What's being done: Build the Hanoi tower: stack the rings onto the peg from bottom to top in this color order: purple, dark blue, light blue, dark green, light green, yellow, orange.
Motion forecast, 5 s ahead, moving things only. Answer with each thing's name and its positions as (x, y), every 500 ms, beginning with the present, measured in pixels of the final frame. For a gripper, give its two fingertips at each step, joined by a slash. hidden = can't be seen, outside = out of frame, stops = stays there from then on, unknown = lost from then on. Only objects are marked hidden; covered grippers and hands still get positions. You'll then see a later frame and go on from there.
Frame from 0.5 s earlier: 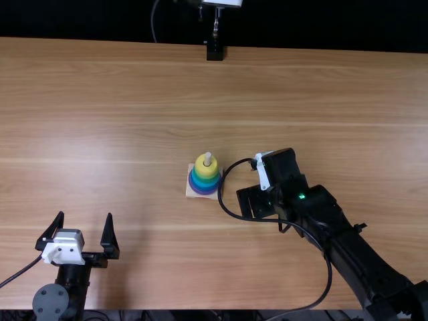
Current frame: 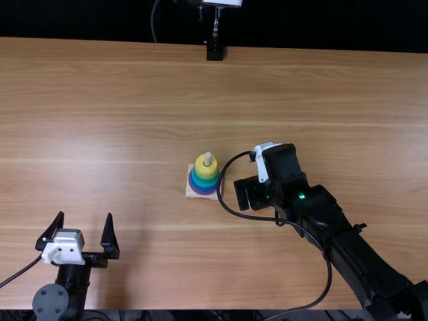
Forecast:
robot's right gripper: (235, 186)/(272, 174) (235, 190)/(270, 179) (235, 192)/(270, 181) (236, 199)/(271, 188) (237, 202)/(272, 191) (239, 201)/(269, 191) (246, 199)/(262, 194) (248, 186)/(265, 181) (248, 152)/(268, 146) (226, 147)/(245, 139) (208, 143)/(227, 134)

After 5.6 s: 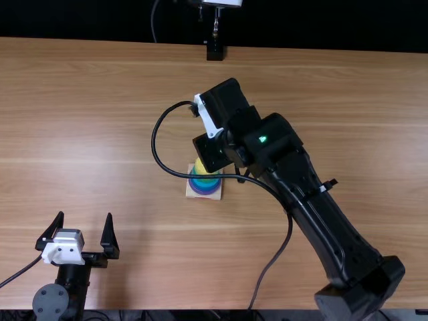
robot's right gripper: (197, 150)/(216, 140) (196, 150)/(214, 140) (195, 151)/(214, 140) (194, 153)/(212, 143) (183, 147)/(212, 131) (166, 103)/(204, 84) (287, 74)/(342, 66) (312, 179)/(362, 176) (318, 210)/(365, 210) (312, 216)/(357, 217) (312, 216)/(356, 217)

